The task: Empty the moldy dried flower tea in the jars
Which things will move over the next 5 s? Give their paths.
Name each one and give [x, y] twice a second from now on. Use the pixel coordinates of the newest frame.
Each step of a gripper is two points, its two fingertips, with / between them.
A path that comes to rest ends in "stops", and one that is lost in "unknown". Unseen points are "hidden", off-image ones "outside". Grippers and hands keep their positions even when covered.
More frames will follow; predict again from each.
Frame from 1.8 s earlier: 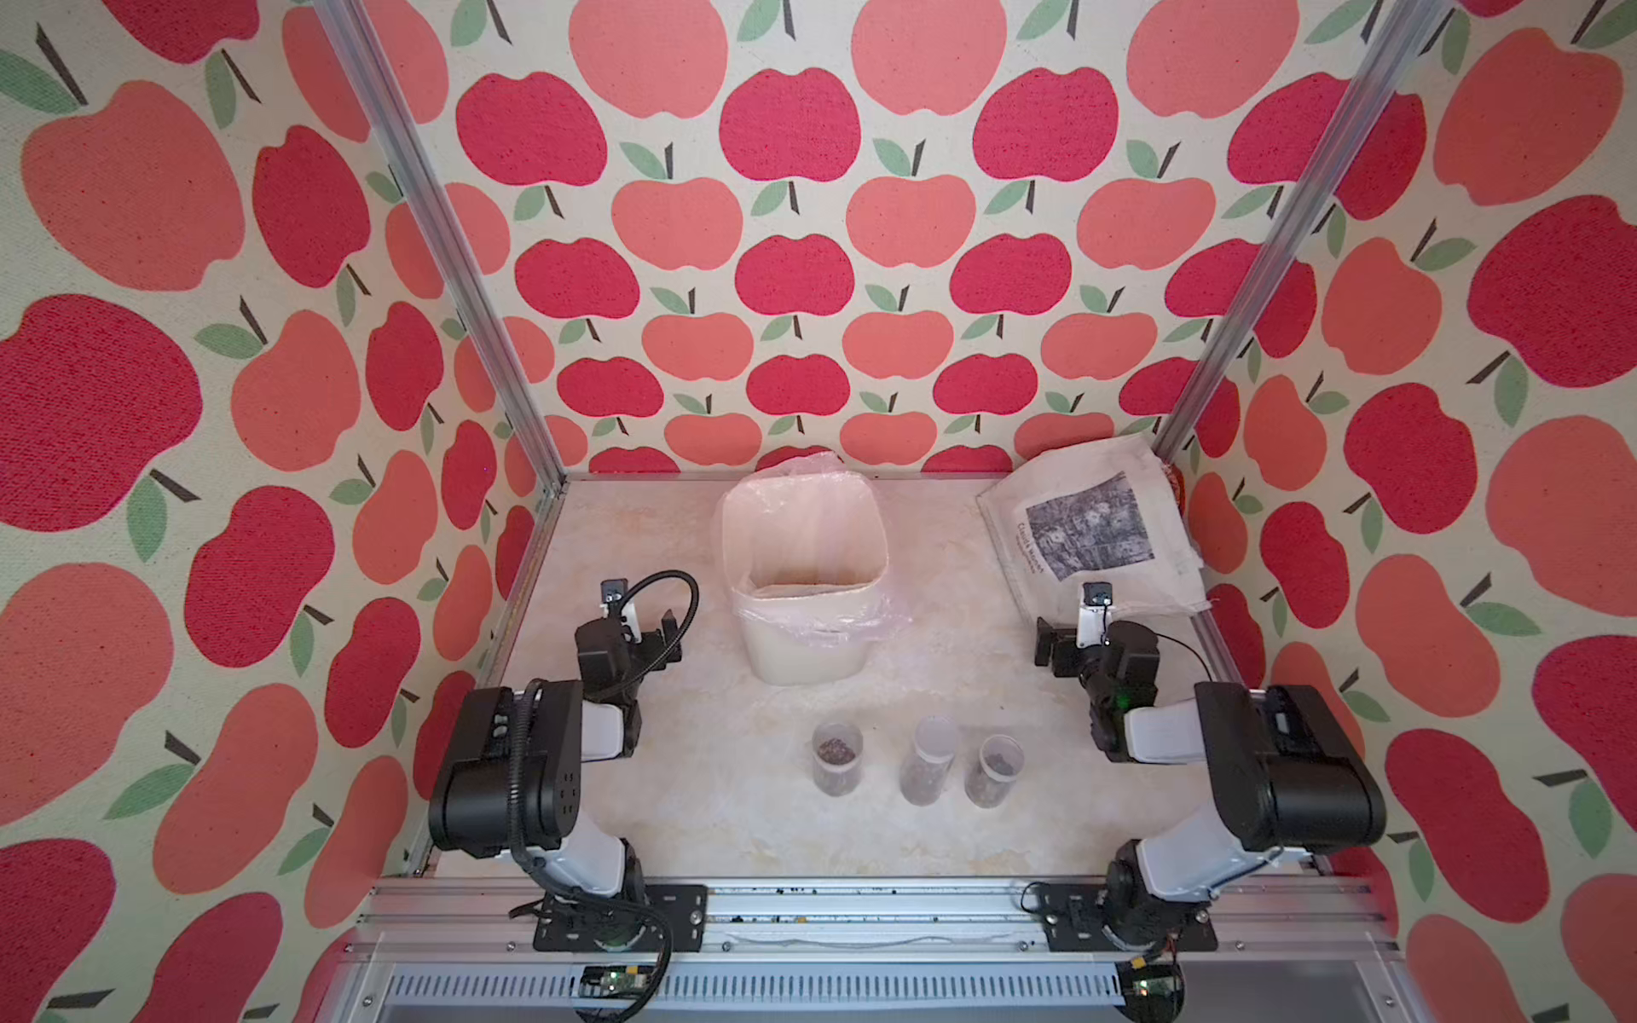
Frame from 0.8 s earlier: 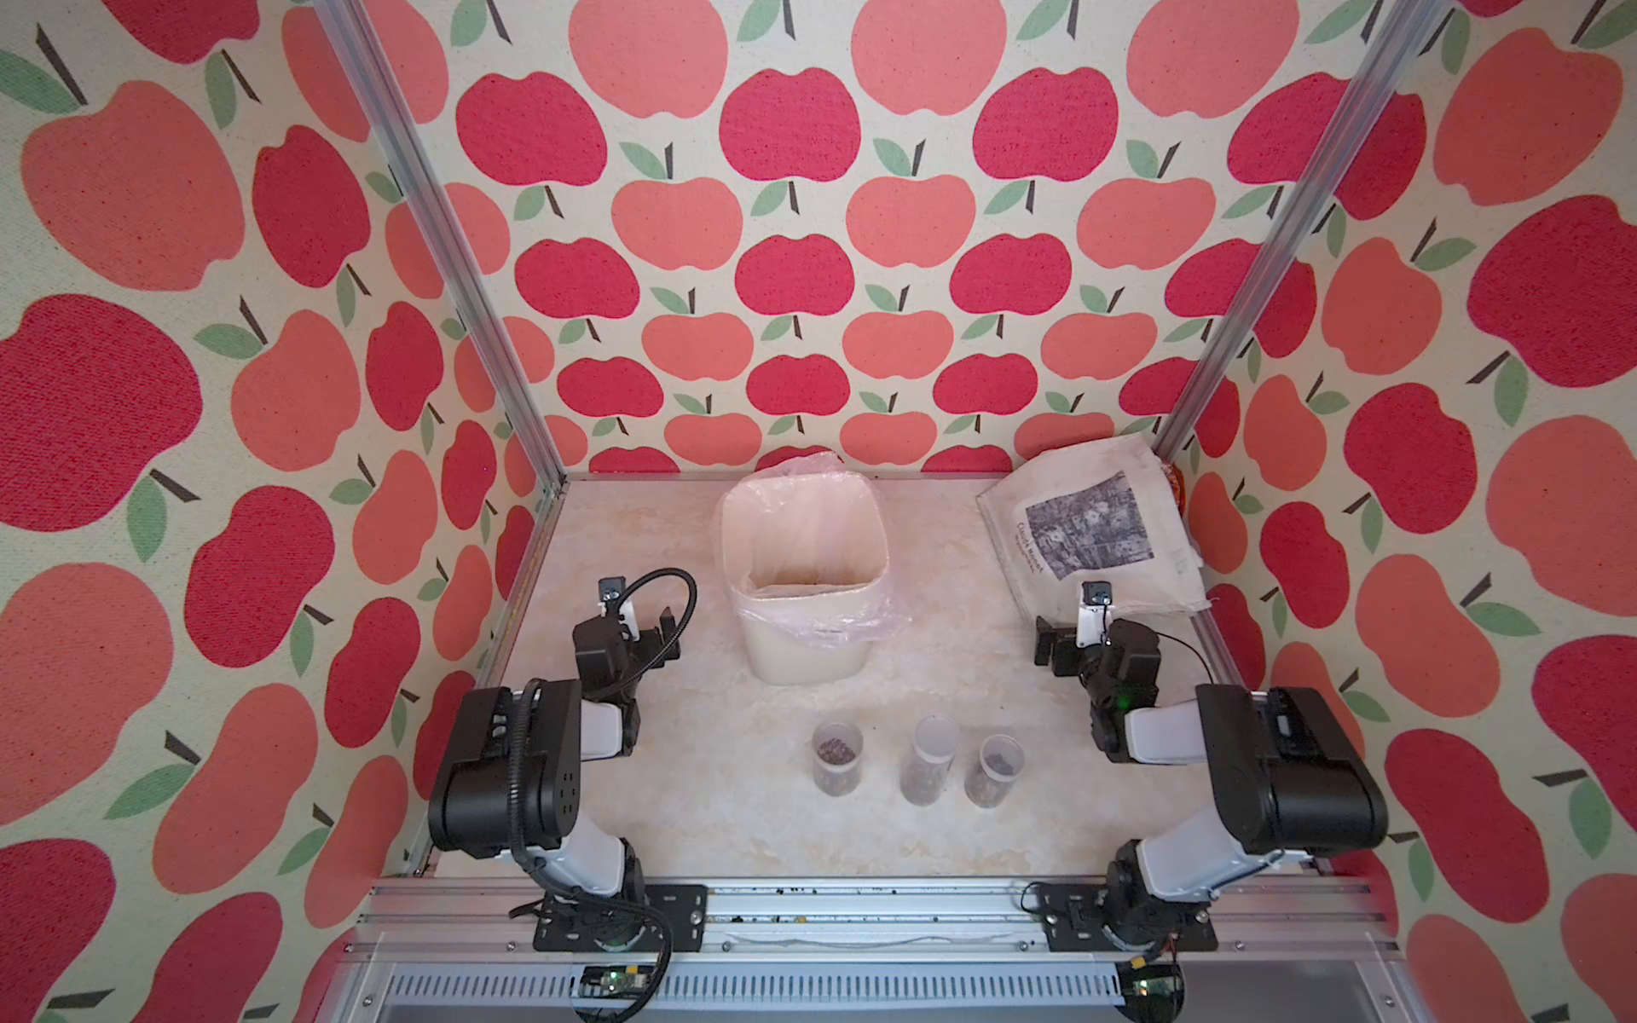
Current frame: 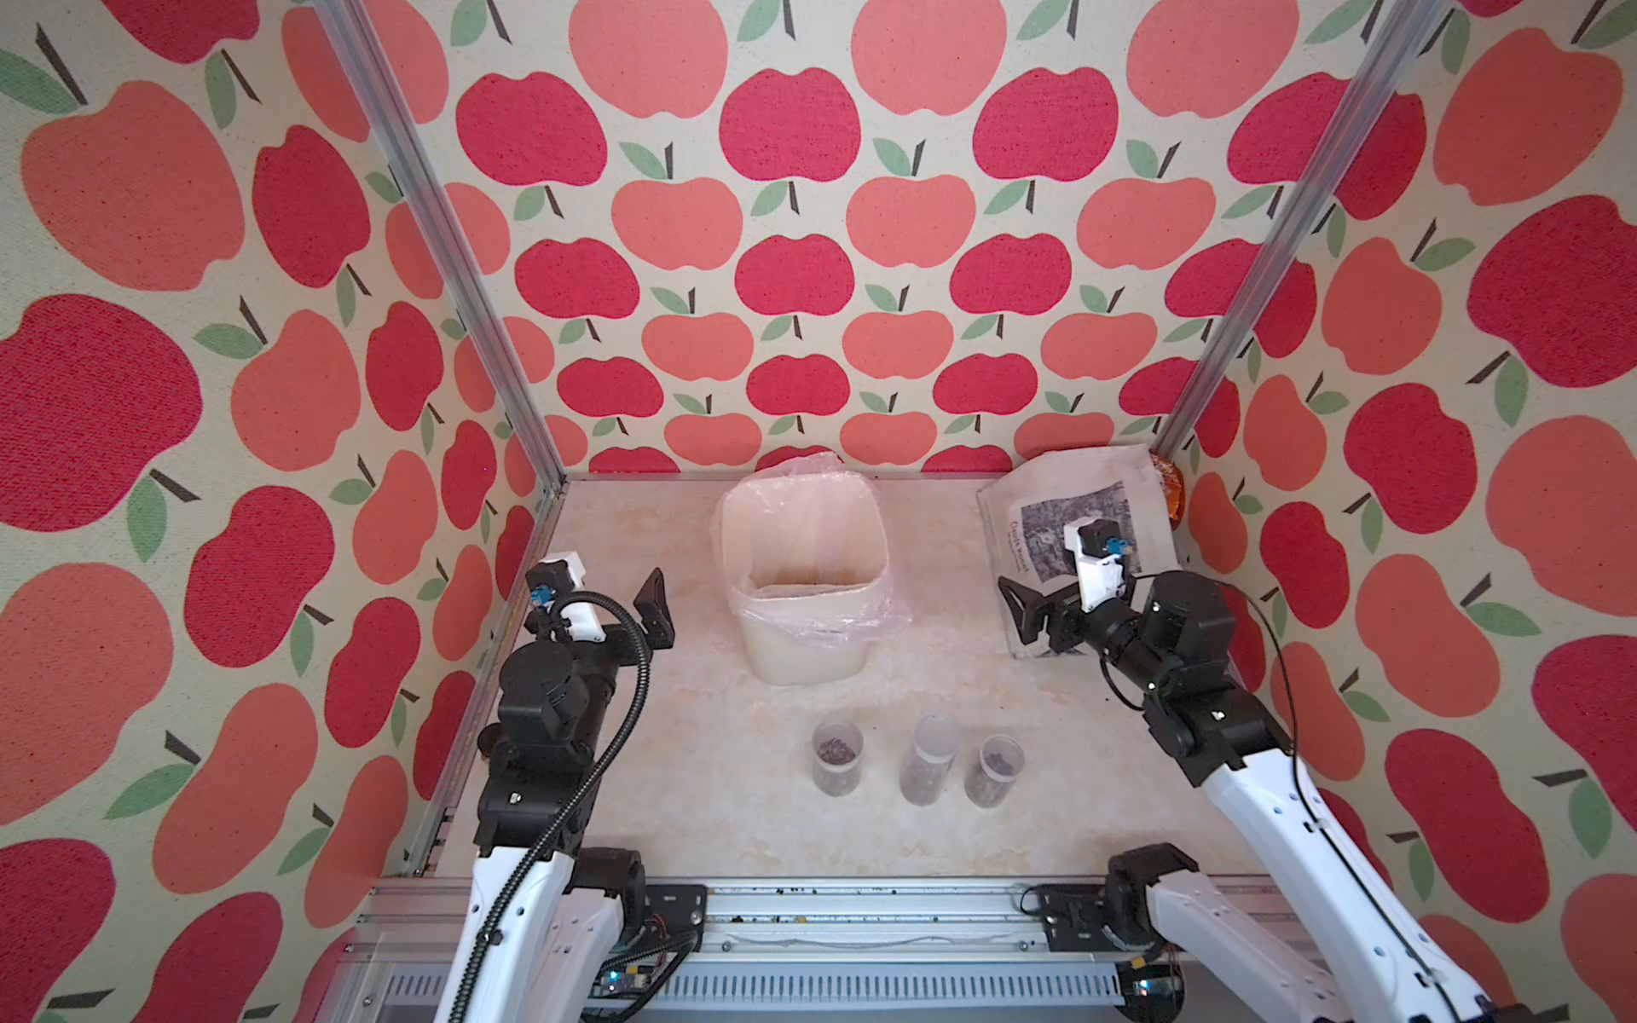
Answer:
cream trash bin with pink liner: [808, 570] [808, 570] [805, 562] [800, 545] [796, 528] stops
clear jar of dried flower tea: [929, 765] [929, 765] [929, 765] [929, 765] [929, 765] [929, 765] [929, 765] [929, 765] [929, 748] [925, 712] [912, 653]
clear plastic jar lid: [936, 737] [936, 737] [936, 737] [936, 737] [936, 737] [936, 737] [936, 737] [936, 737] [941, 720] [948, 686] [954, 630]
robot's left gripper: [582, 581]/[659, 572] [660, 631]/[724, 637] [716, 632]/[777, 642] [715, 609]/[773, 611] [722, 594]/[778, 595] [704, 626]/[763, 637] [768, 683]/[824, 716] [769, 675]/[825, 709] [764, 667]/[822, 698] [778, 651]/[834, 693] [839, 608]/[882, 675]
robot's right gripper: [1002, 579]/[1065, 551] [910, 662]/[951, 614] [867, 636]/[909, 595] [856, 597]/[901, 563] [860, 566]/[907, 541] [898, 613]/[943, 565] [911, 756]/[938, 689] [927, 769]/[954, 713] [923, 758]/[942, 720] [935, 688]/[961, 655] [927, 641]/[954, 614]

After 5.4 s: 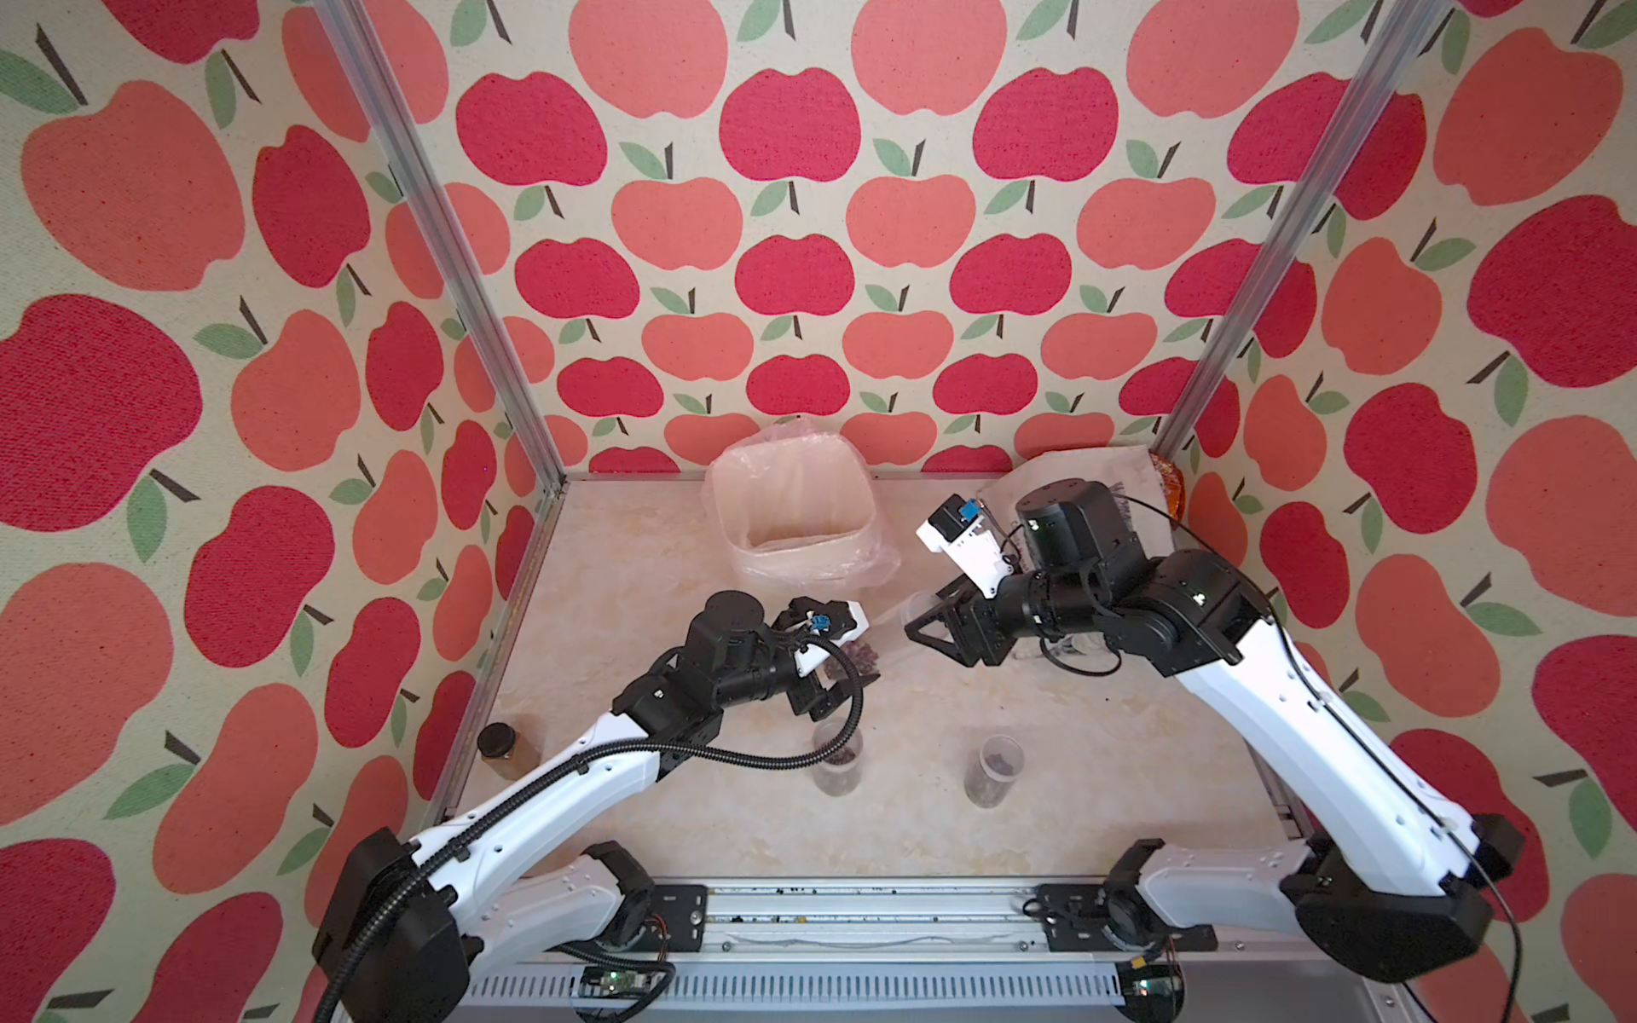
clear jar of dried flower tea: [888, 647] [870, 642] [844, 646] [831, 644] [829, 640] stops
clear plastic jar lid: [934, 621] [916, 611] [894, 613] [882, 606] [880, 603] [880, 603] [879, 602] [873, 609] stops
robot's left gripper: [850, 615]/[877, 676] [855, 632]/[869, 672] [846, 648]/[854, 688] [824, 635]/[838, 672] [810, 618]/[828, 655] [808, 616]/[826, 653] [808, 622]/[825, 659] [813, 652]/[824, 690] [801, 638]/[816, 675] stops
robot's right gripper: [908, 631]/[933, 604] [895, 622]/[916, 598] [887, 637]/[893, 598] [876, 607]/[902, 549] [873, 594]/[920, 579] [861, 608]/[898, 601] [864, 602]/[887, 597] [864, 632]/[866, 596] [870, 582]/[902, 544] [854, 596]/[894, 589] [851, 607]/[874, 601]

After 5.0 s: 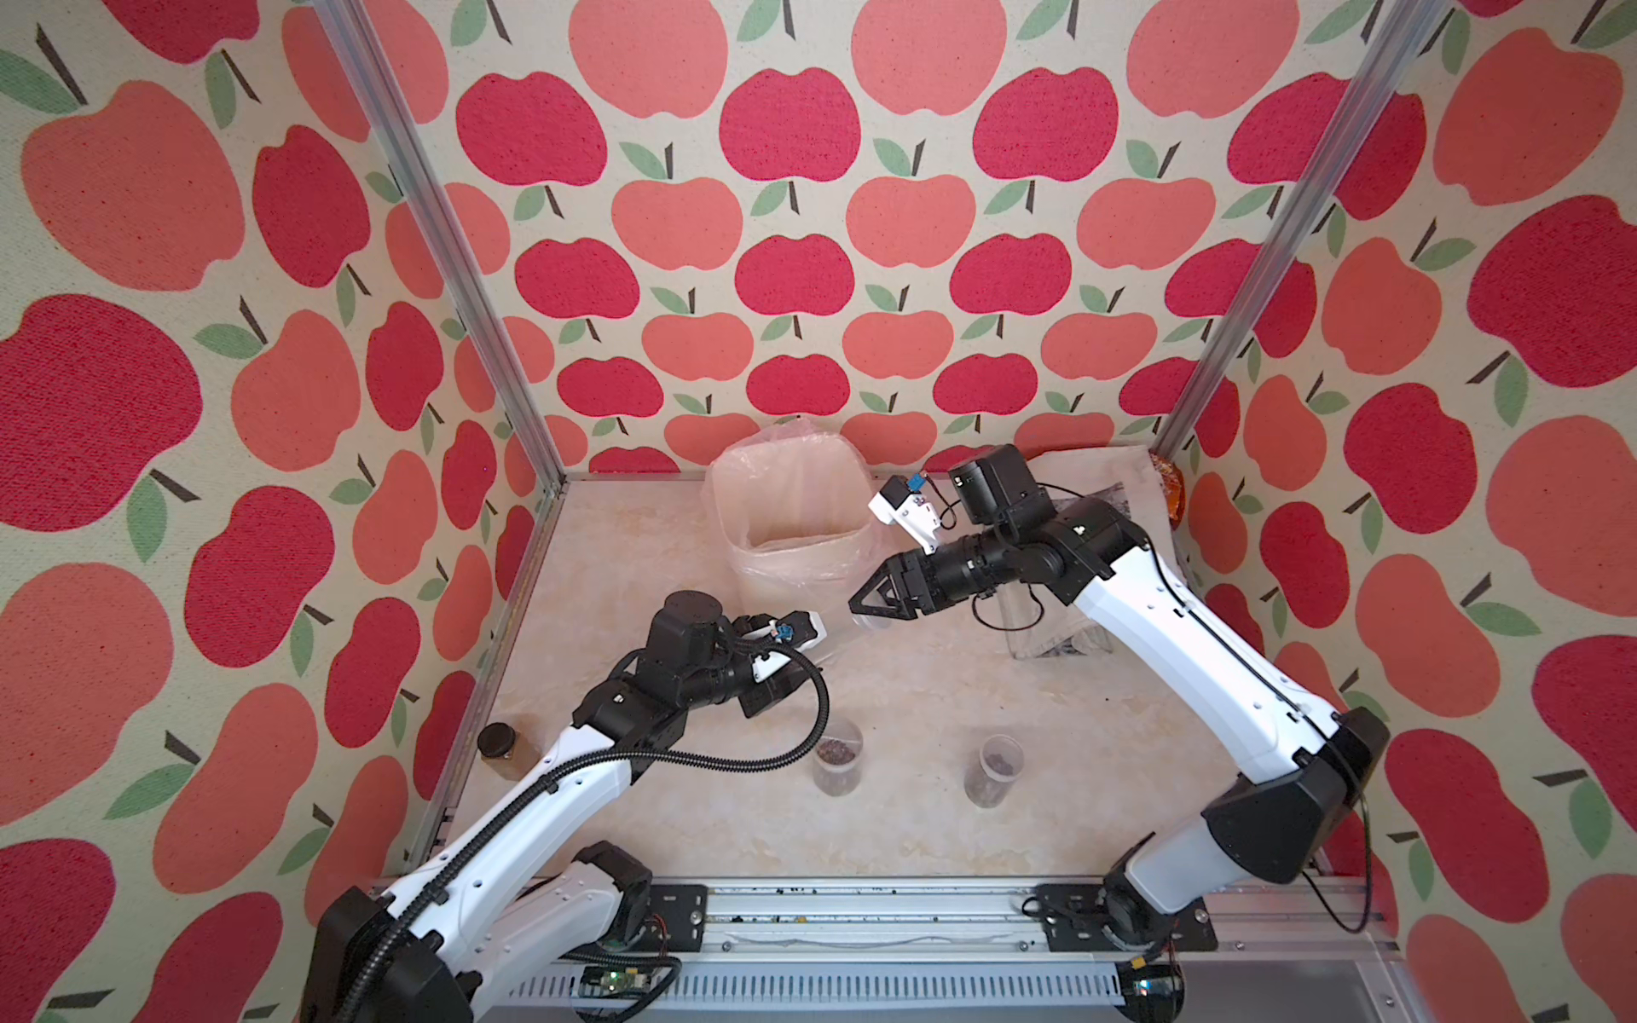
robot's right gripper: [851, 607]/[874, 601] [856, 637]/[857, 599] [857, 586]/[885, 541] [849, 596]/[884, 590] [849, 603]/[874, 600] [846, 612]/[865, 602] [849, 634]/[849, 597] [864, 603]/[889, 552] [847, 577]/[886, 569] [830, 597]/[861, 591] [834, 607]/[854, 594]

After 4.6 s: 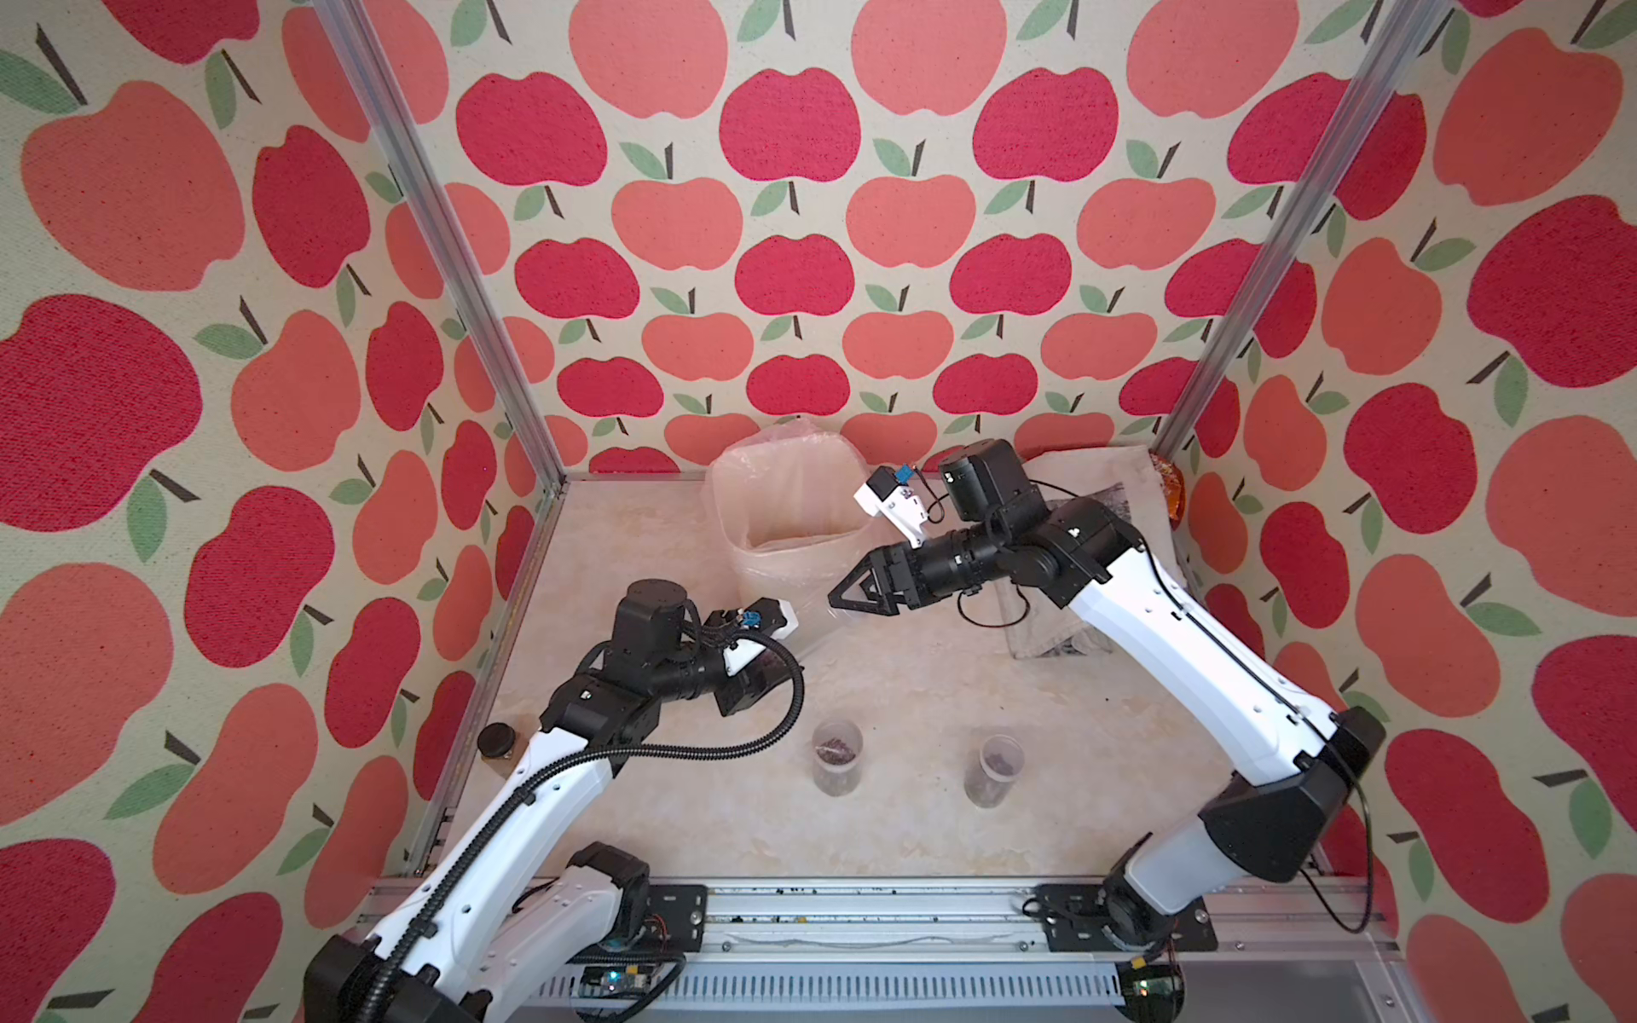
robot's right gripper: [831, 600]/[858, 594] [839, 616]/[855, 594] [857, 639]/[856, 595] [860, 622]/[882, 555] [844, 595]/[884, 581] [843, 608]/[869, 599] [854, 633]/[865, 599] [860, 648]/[863, 581] [870, 571]/[910, 546] [841, 601]/[871, 595] [847, 616]/[866, 597]

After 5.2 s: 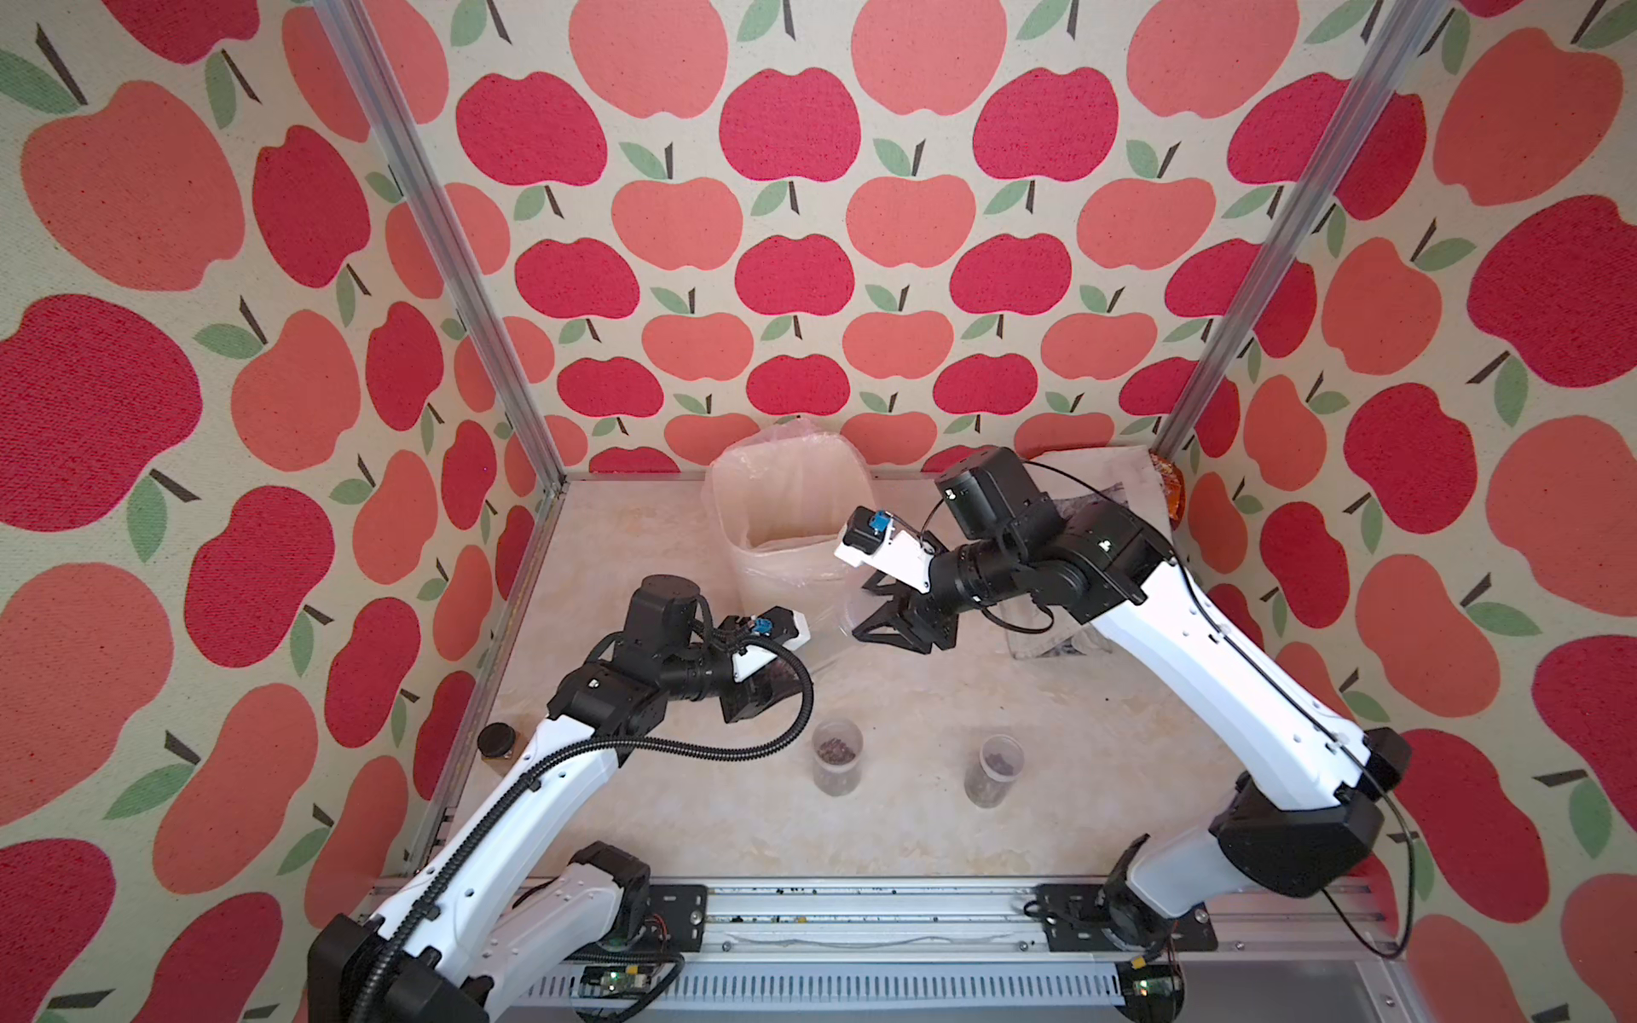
clear jar of dried flower tea: [813, 644] [816, 642] [803, 639] [799, 629] [795, 619] [795, 619] [795, 619] [789, 612] [775, 578] [762, 522] [766, 502]
clear plastic jar lid: [867, 611] [872, 614] [898, 614] [904, 625] [911, 637] [906, 653] stops
robot's left gripper: [798, 644]/[810, 684] [798, 653]/[809, 691] [788, 640]/[803, 678] [775, 623]/[795, 660] [772, 618]/[793, 655] [772, 620]/[793, 657] [771, 620]/[793, 657] [768, 618]/[791, 654] [747, 572]/[776, 607] [730, 538]/[761, 571] [722, 505]/[748, 538]
robot's right gripper: [857, 634]/[866, 594] [867, 638]/[867, 591] [890, 637]/[896, 590] [911, 638]/[938, 618] [897, 640]/[928, 634] [895, 655]/[926, 653] [892, 651]/[923, 651] [882, 647]/[922, 649] [892, 611]/[939, 611] [915, 596]/[970, 583] [931, 593]/[988, 572]

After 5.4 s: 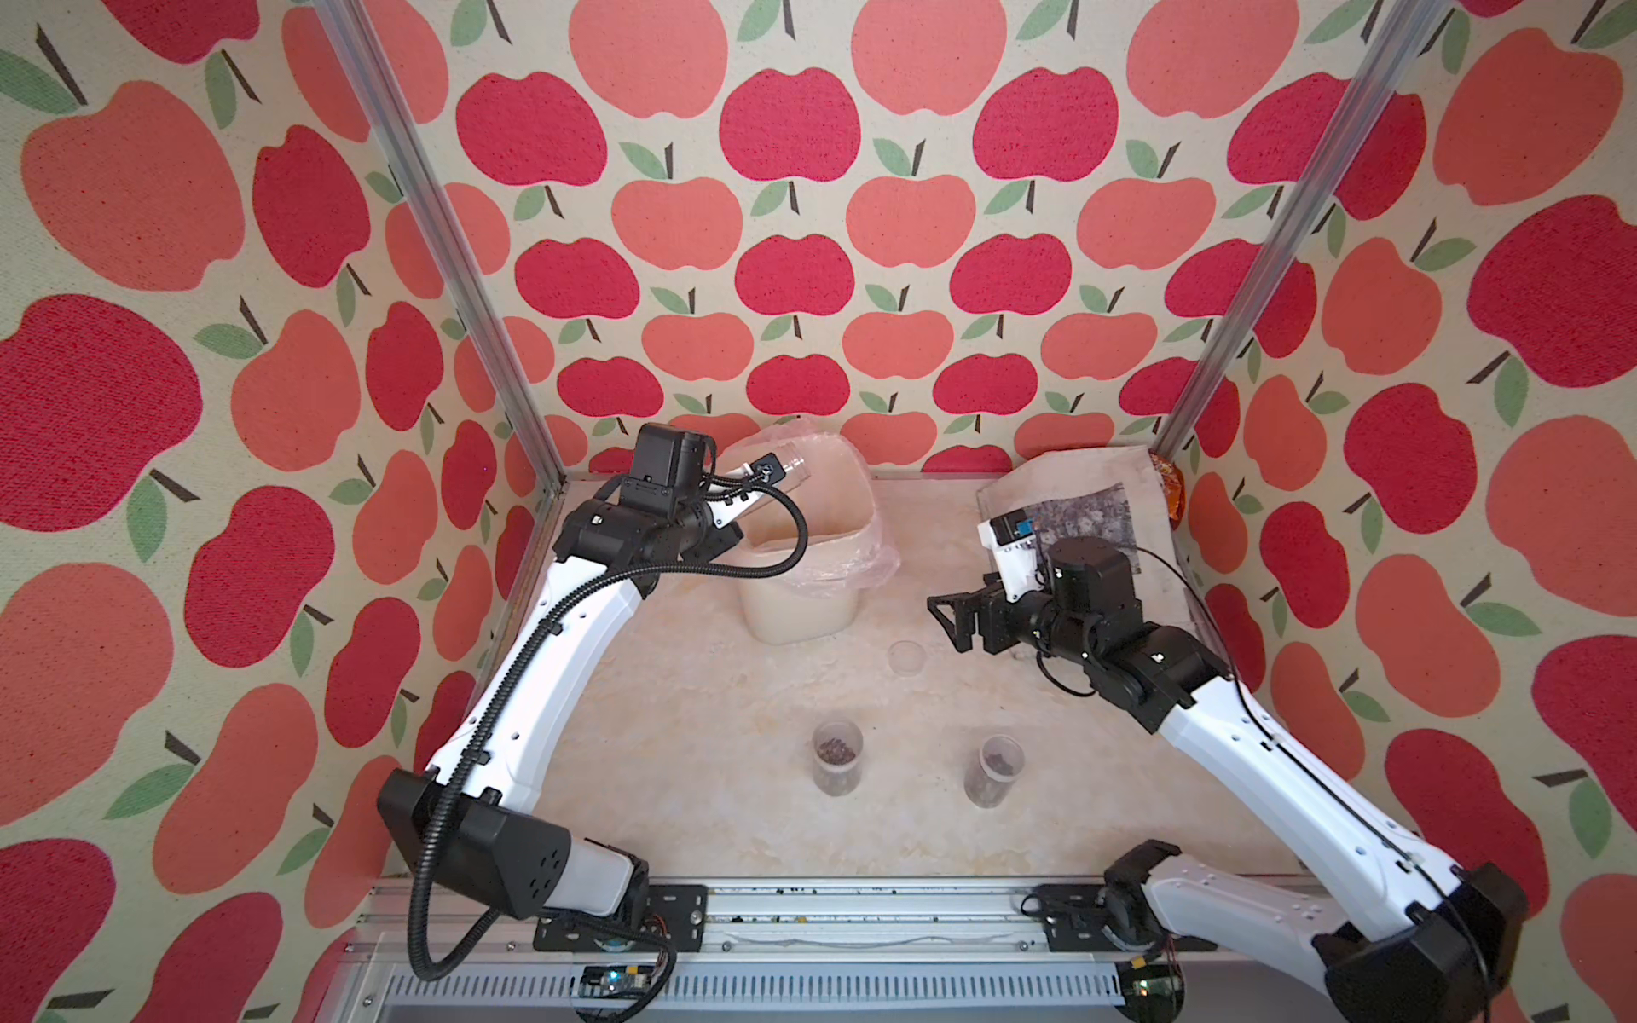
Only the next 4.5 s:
clear jar of dried flower tea: [770, 486] [773, 502] [775, 515] [775, 518] [773, 522] [773, 524] [773, 523] [774, 522] [775, 517] [773, 500]
robot's left gripper: [707, 491]/[729, 526] [703, 486]/[715, 524] [703, 471]/[705, 510] [708, 456]/[704, 495] [715, 454]/[706, 491] [721, 445]/[710, 481] stops

